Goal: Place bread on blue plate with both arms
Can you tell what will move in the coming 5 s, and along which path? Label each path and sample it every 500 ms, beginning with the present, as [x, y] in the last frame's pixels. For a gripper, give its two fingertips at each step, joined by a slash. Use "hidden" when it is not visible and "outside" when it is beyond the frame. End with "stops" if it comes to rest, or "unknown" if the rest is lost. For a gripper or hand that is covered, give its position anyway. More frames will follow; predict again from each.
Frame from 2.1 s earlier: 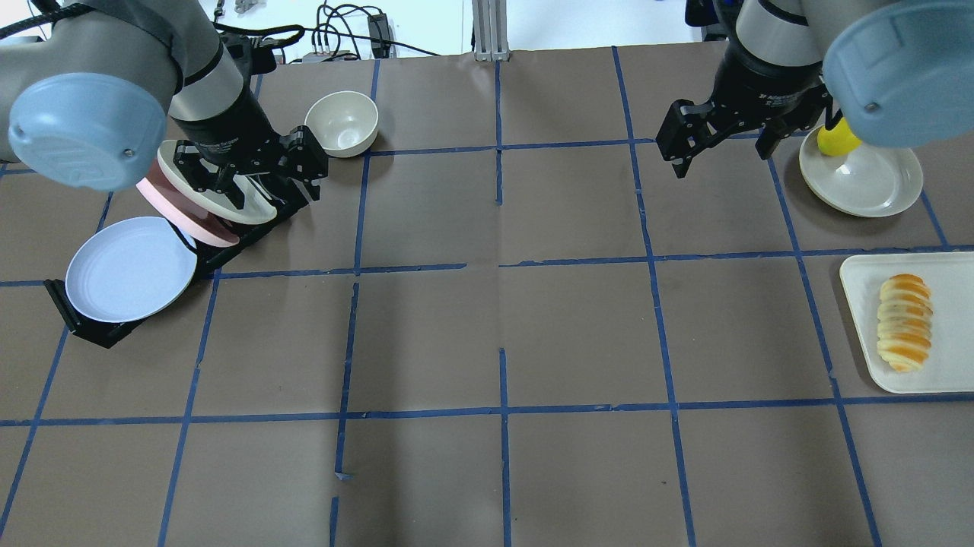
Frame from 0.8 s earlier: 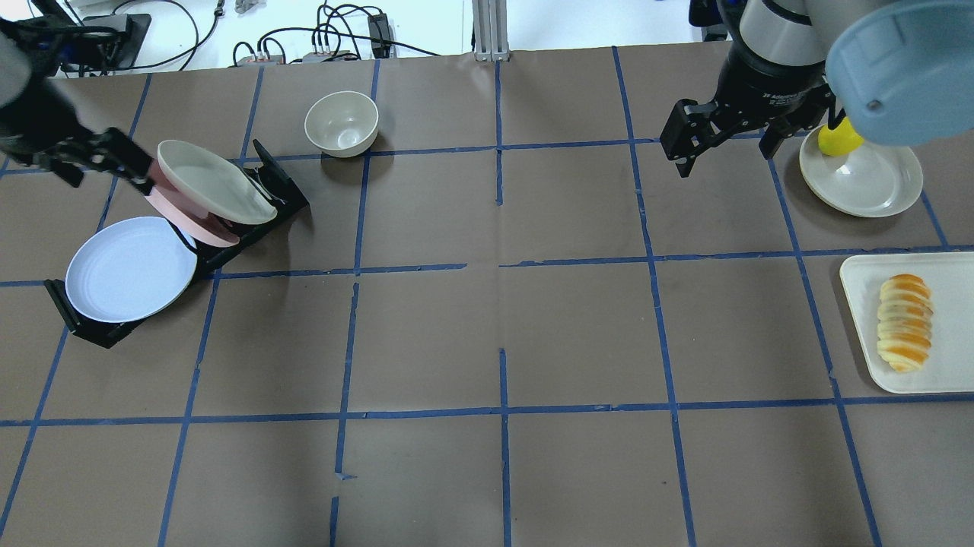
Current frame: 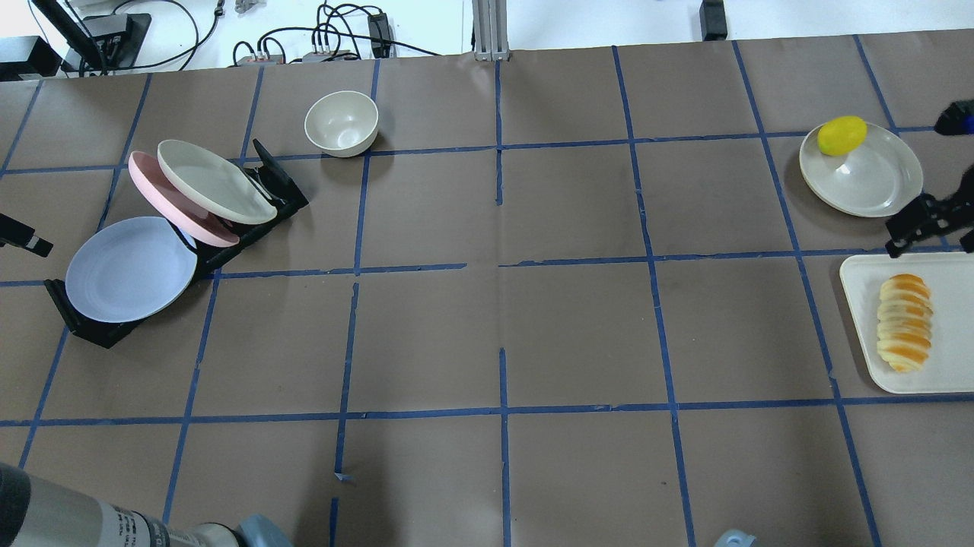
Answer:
blue plate: [131, 269] [131, 269] [131, 269] [130, 272] [114, 261] [105, 252] [128, 250] [270, 236] [401, 219] [485, 214] [491, 223]
bread roll: [904, 322] [904, 322] [904, 322] [910, 321] [926, 313] [941, 260] [942, 174] [853, 127] [740, 157] [667, 193] [621, 194]
robot's left gripper: [7, 242]/[47, 251] [62, 249]/[96, 257] [83, 253]/[112, 259] [89, 249]/[95, 250] [63, 229]/[65, 229] [38, 229]/[39, 229] [74, 219]/[76, 219] [213, 212]/[214, 213] [352, 201]/[353, 201] [441, 213]/[444, 212] [412, 230]/[444, 226]
robot's right gripper: [890, 249]/[959, 245] [888, 317]/[953, 318] [889, 333]/[950, 338] [898, 334]/[940, 336] [919, 329]/[933, 329] [956, 282]/[965, 282] [945, 192]/[956, 189] [851, 143]/[862, 139] [725, 179]/[736, 176] [665, 220]/[675, 217] [645, 223]/[655, 220]

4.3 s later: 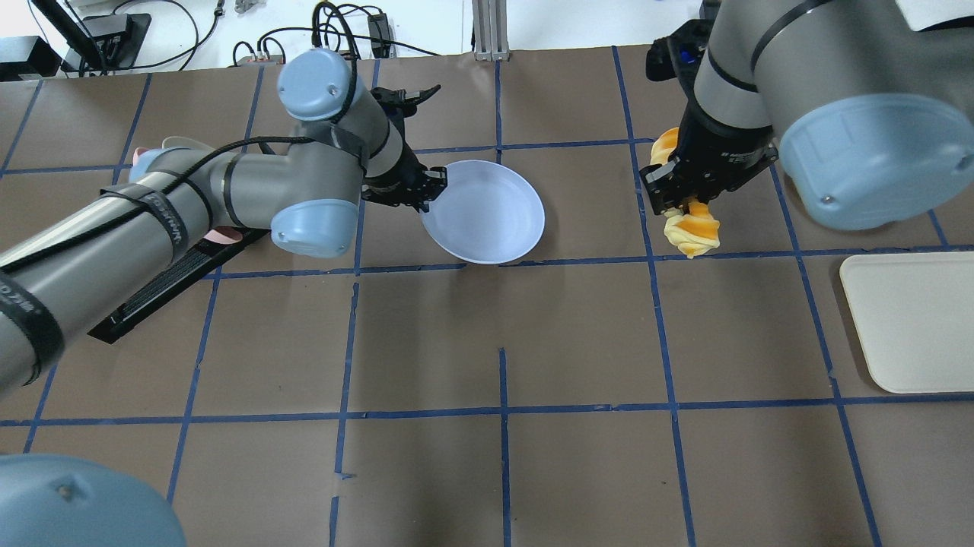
blue plate: [482, 211] [488, 220] [495, 228] stops
bread roll: [683, 193] [637, 194] [591, 194] [557, 200] [535, 212] [513, 223] [501, 234] stops
robot's left gripper: [423, 206]/[425, 206] [429, 230]/[451, 226] [351, 220]/[402, 223] [264, 207]/[319, 212] [201, 145]/[263, 146] [198, 134]/[264, 129] [202, 147]/[270, 139] [198, 149]/[267, 140] [197, 151]/[266, 142] [204, 165]/[271, 156] [203, 169]/[271, 160]
robot's right gripper: [681, 213]/[691, 210] [648, 223]/[658, 220] [612, 215]/[621, 212] [545, 213]/[553, 210] [518, 225]/[525, 221] [508, 238]/[515, 234] [491, 253]/[525, 234] [503, 219]/[554, 193] [587, 169]/[649, 146] [652, 163]/[728, 142] [672, 174]/[750, 153]

